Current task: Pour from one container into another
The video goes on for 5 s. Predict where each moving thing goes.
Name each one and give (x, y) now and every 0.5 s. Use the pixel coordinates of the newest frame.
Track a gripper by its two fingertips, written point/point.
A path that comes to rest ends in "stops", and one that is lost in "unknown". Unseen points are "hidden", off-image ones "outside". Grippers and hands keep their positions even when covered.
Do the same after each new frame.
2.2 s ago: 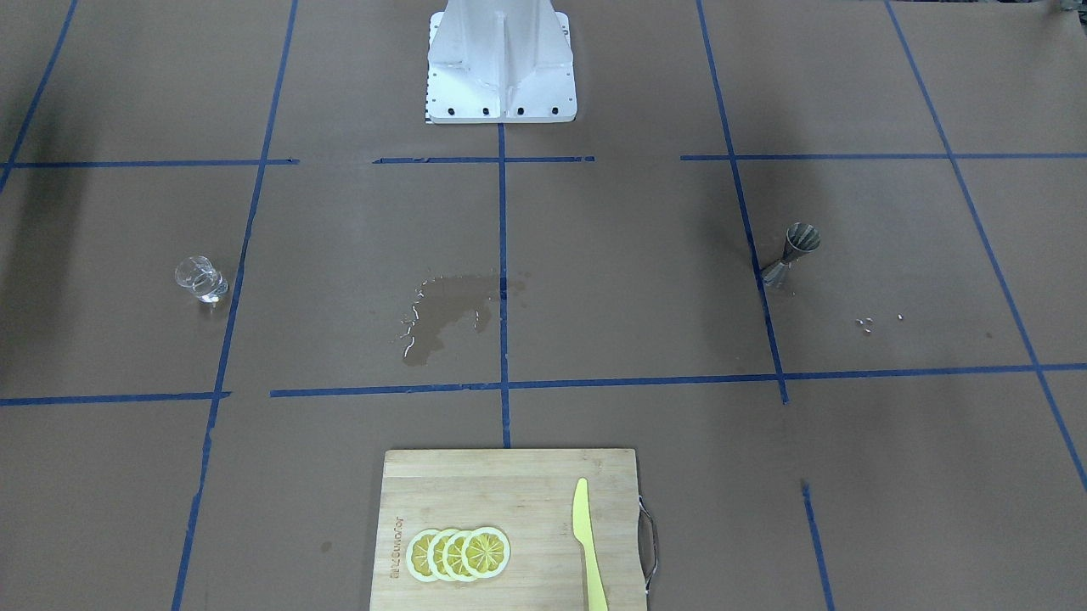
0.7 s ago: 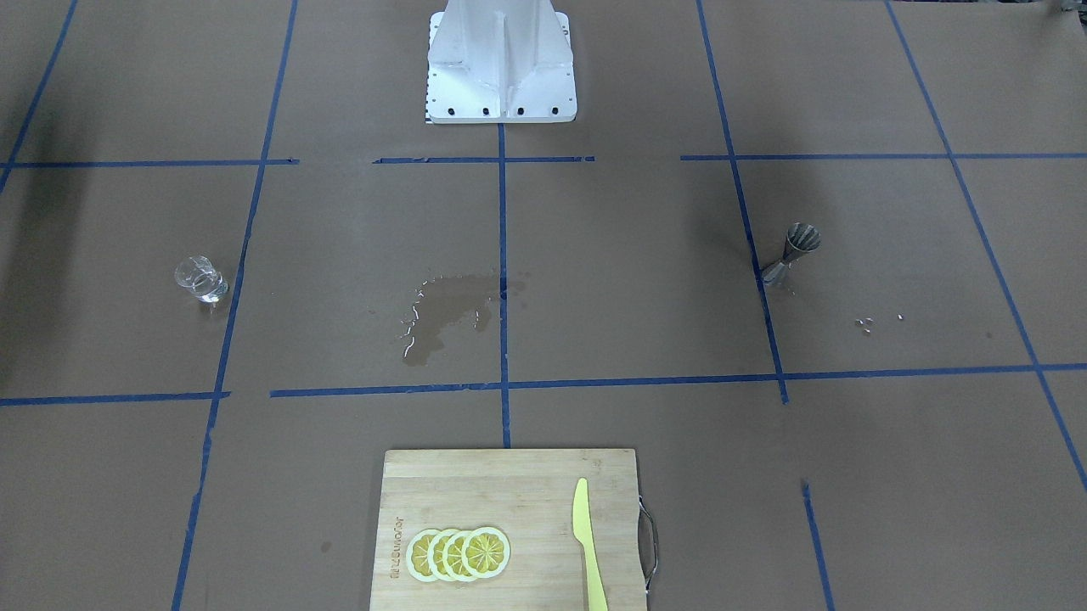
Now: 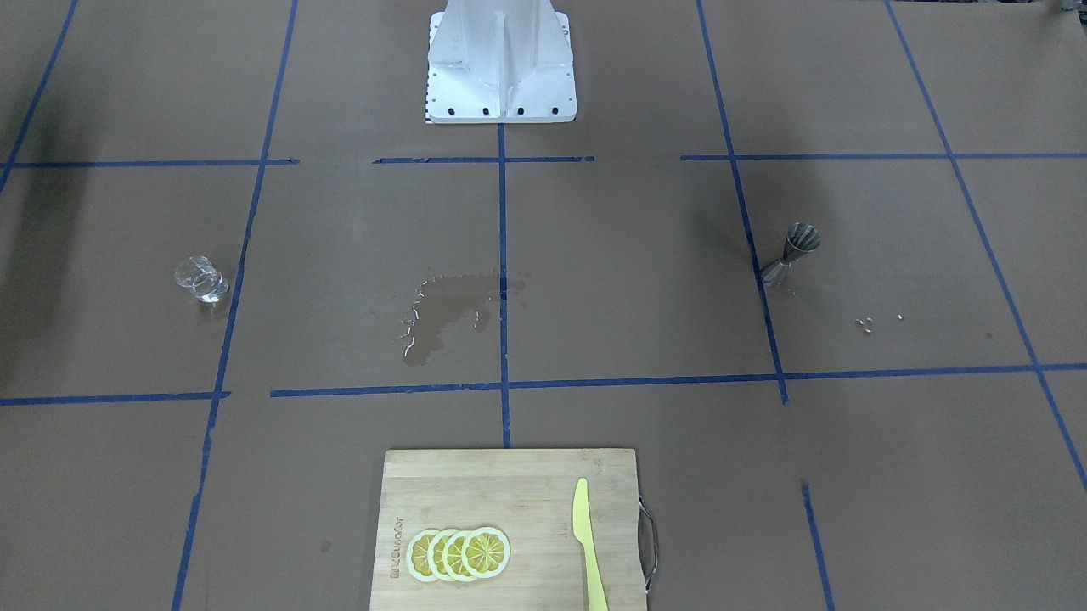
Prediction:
robot's left gripper: outside outside/(1043, 222) (988, 250)/(926, 225) (882, 251)/(821, 230) (864, 235)/(805, 226) (846, 211)/(786, 207) (845, 212)/(784, 210) (829, 222)/(772, 221) (820, 232)/(765, 231) (809, 243)/(756, 243) (822, 253)/(768, 256)

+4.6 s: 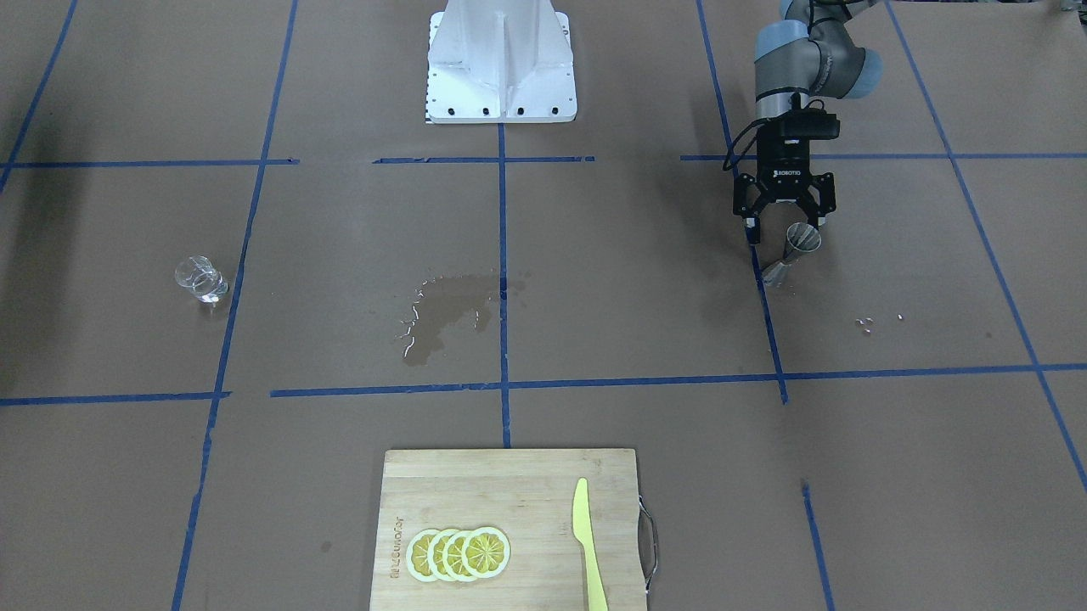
steel jigger: (790, 253) (790, 253) (792, 253) (793, 253) (792, 252) (790, 250) (760, 246) (725, 243) (717, 245) (710, 246) (704, 246)
robot's left gripper: (812, 245)/(758, 245) (821, 257)/(767, 259) (817, 264)/(771, 266) (810, 268)/(775, 269) (797, 270)/(779, 270) (792, 268)/(779, 268) (764, 263)/(750, 262) (724, 262)/(710, 260) (720, 265)/(706, 263) (710, 266)/(695, 264) (703, 266)/(689, 264)
robot's right gripper: outside outside outside outside outside outside outside (67, 256)/(10, 271) (175, 229)/(118, 244) (216, 226)/(153, 236) (237, 233)/(172, 239)

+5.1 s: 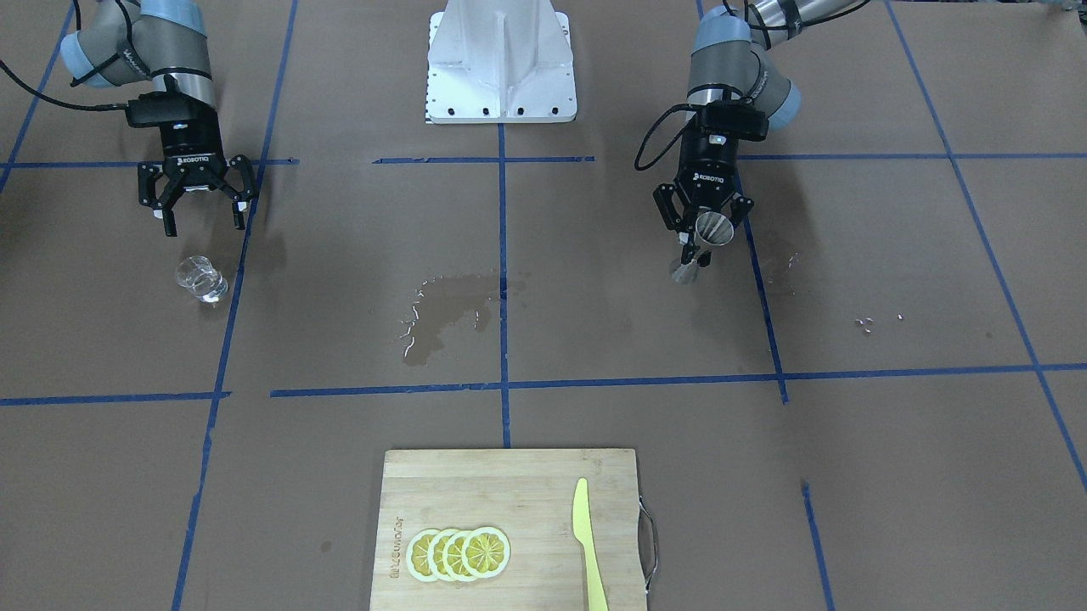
small clear glass cup: (202, 280) (202, 280) (202, 280) (202, 280) (202, 280) (202, 280) (202, 280) (202, 280) (202, 279) (202, 278) (234, 270)
robot's right gripper: (239, 235)/(175, 241) (245, 246)/(182, 251) (238, 253)/(175, 257) (237, 265)/(174, 269) (241, 278)/(178, 282) (236, 285)/(174, 288) (230, 289)/(174, 292) (231, 291)/(179, 295) (234, 294)/(182, 298) (225, 299)/(191, 302) (245, 295)/(210, 300)

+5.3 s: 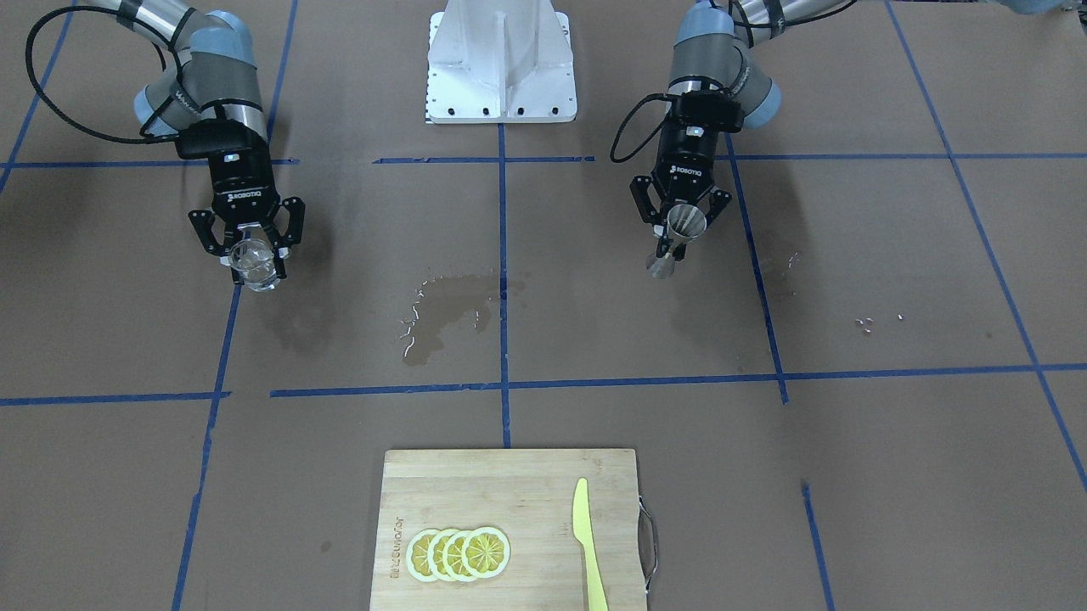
steel jigger: (678, 239) (615, 242) (565, 244) (524, 245) (505, 242) (495, 241) (489, 241) stops
small clear glass cup: (255, 265) (336, 233) (385, 208) (415, 191) (423, 196) (428, 198) (432, 199) stops
robot's left gripper: (676, 260)/(661, 257) (613, 262)/(599, 259) (570, 267)/(556, 264) (530, 266)/(516, 262) (507, 262)/(494, 257) (501, 262)/(487, 257) (491, 263)/(477, 258) stops
robot's right gripper: (281, 284)/(243, 290) (366, 258)/(326, 262) (416, 223)/(372, 227) (439, 214)/(395, 217) (445, 219)/(403, 220) (444, 226)/(402, 226) (445, 226)/(405, 225) (443, 227)/(405, 225) (444, 224)/(409, 223) stops

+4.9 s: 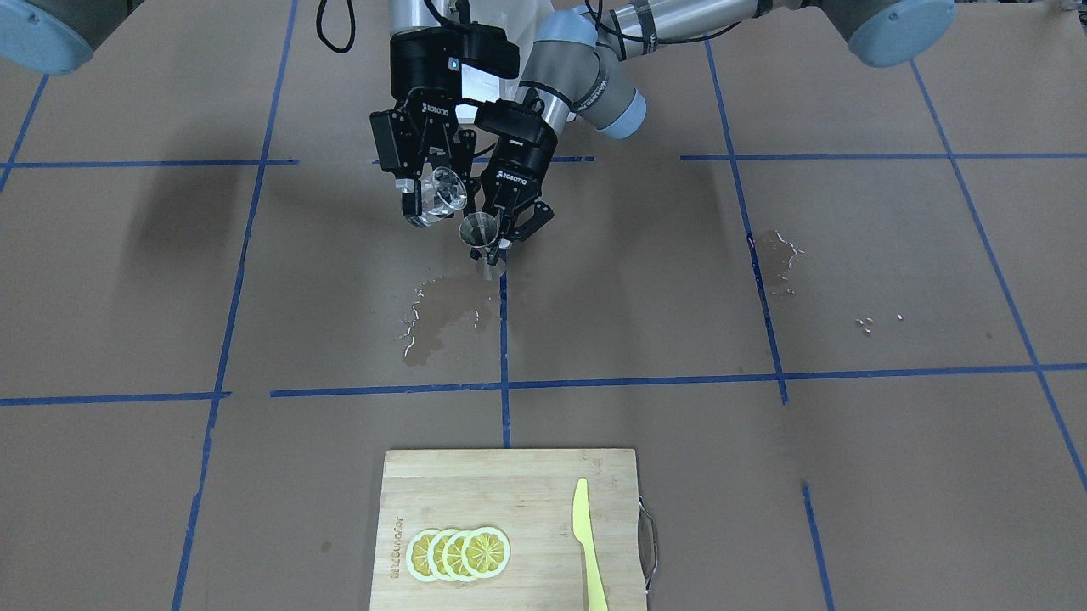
steel jigger: (484, 241) (483, 240) (483, 240) (482, 239) (482, 239) (481, 238) (483, 235) (491, 228) (498, 222) (566, 224) (647, 229)
small clear glass cup: (438, 199) (438, 199) (437, 200) (437, 200) (438, 199) (438, 199) (432, 198) (415, 195) (398, 192) (330, 200) (262, 210)
robot's left gripper: (489, 264)/(476, 260) (488, 264)/(475, 259) (488, 263)/(474, 258) (487, 262)/(474, 257) (487, 262)/(474, 257) (487, 262)/(474, 257) (486, 261)/(473, 256) (486, 256)/(472, 251) (497, 245)/(482, 239) (561, 241)/(546, 235) (647, 253)/(632, 248)
robot's right gripper: (445, 223)/(415, 221) (446, 222)/(418, 220) (441, 225)/(417, 223) (439, 225)/(418, 223) (440, 224)/(421, 221) (439, 224)/(422, 221) (442, 224)/(421, 221) (452, 221)/(418, 220) (429, 216)/(386, 220) (342, 219)/(298, 221) (277, 236)/(234, 237)

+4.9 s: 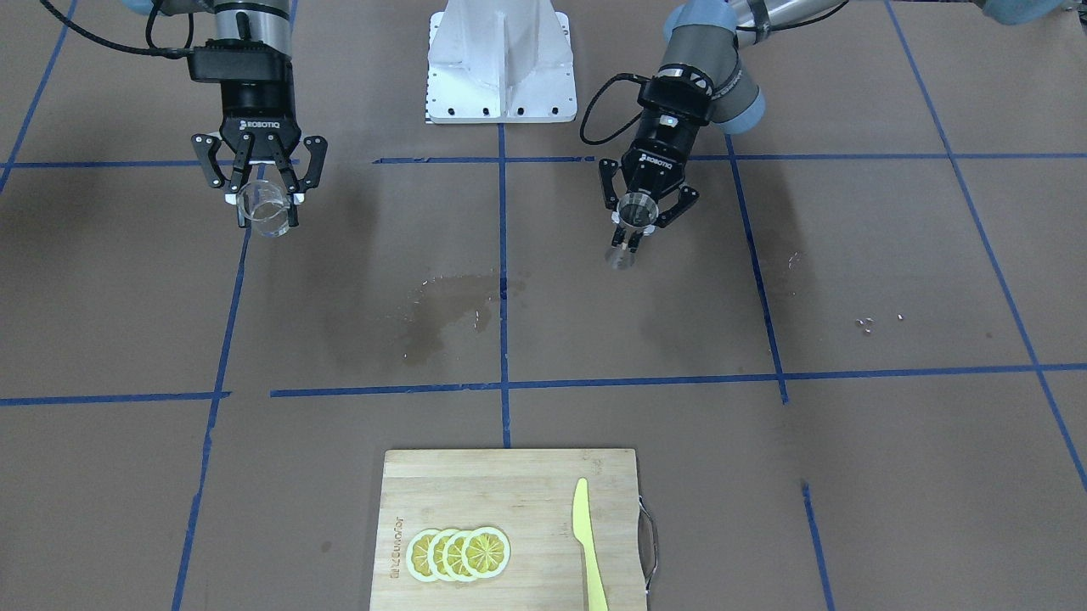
steel jigger: (630, 227) (728, 234) (801, 241) (819, 245) (820, 247) (811, 249) (804, 246) (798, 243) stops
small clear glass cup: (267, 207) (237, 222) (217, 233) (217, 233) (219, 232) (221, 231) (223, 230) (225, 230) stops
robot's left gripper: (632, 251)/(618, 246) (728, 259)/(714, 254) (806, 260)/(792, 257) (820, 265)/(808, 262) (820, 266)/(808, 264) (808, 266)/(795, 264) (794, 262)/(781, 260) stops
robot's right gripper: (287, 233)/(244, 233) (249, 251)/(207, 252) (236, 255)/(195, 256) (237, 255)/(195, 255) (240, 254)/(198, 255) (241, 254)/(200, 255) (243, 253)/(202, 255) stops

